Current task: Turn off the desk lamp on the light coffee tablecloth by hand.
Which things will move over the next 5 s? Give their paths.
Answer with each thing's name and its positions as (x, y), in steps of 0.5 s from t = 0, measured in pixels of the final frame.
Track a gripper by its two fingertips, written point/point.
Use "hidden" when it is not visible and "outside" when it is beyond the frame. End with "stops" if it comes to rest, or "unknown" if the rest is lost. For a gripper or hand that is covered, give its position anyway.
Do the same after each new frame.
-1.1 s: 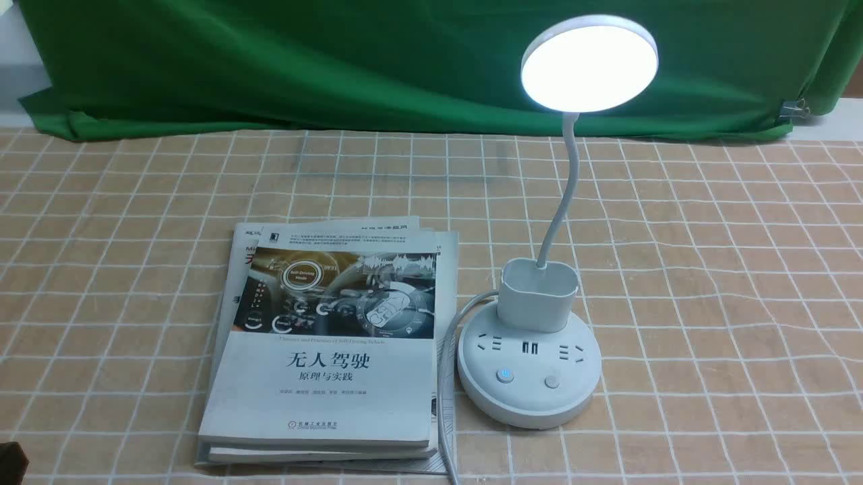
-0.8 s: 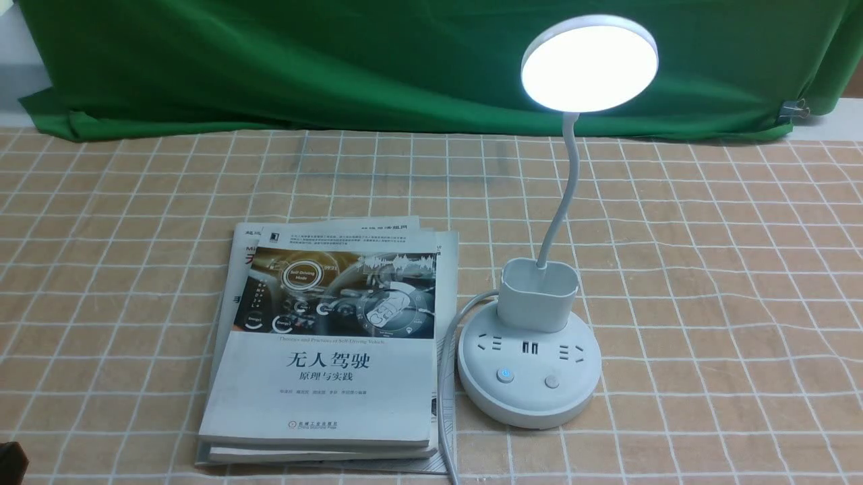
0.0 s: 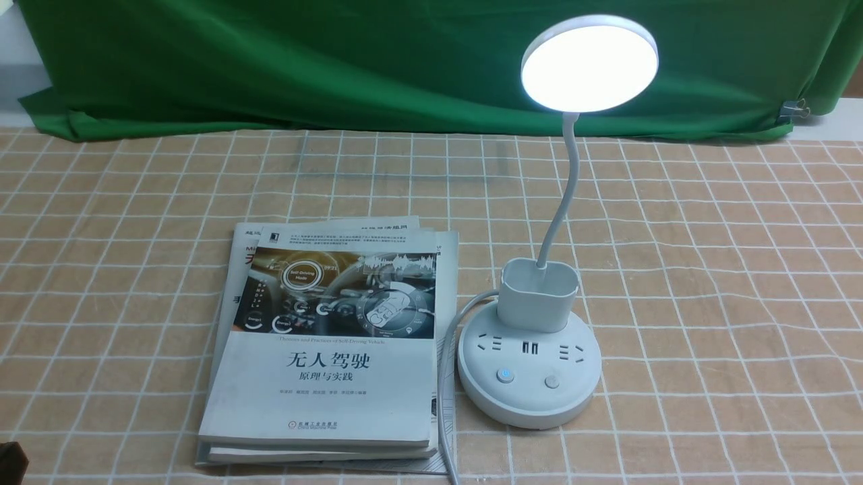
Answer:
robot's right gripper: outside outside outside (767, 383)/(771, 382) (574, 353)/(578, 352) (556, 359)/(559, 358) (551, 379)/(554, 378) (551, 382)/(554, 381) (556, 370)/(560, 369) (552, 366)/(556, 365) (543, 367)/(546, 365)

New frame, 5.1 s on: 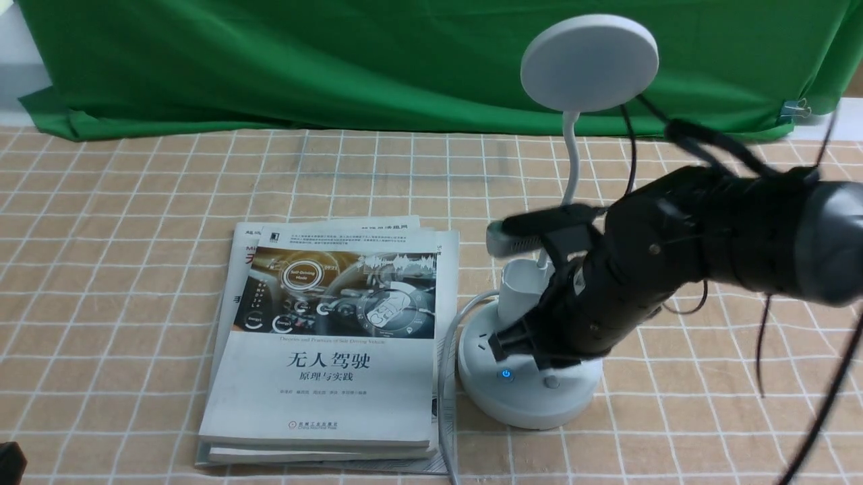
robot's right gripper: (543, 357)/(547, 356) (590, 335)/(594, 333) (722, 390)/(728, 388) (818, 401)/(823, 400) outside outside outside outside stops

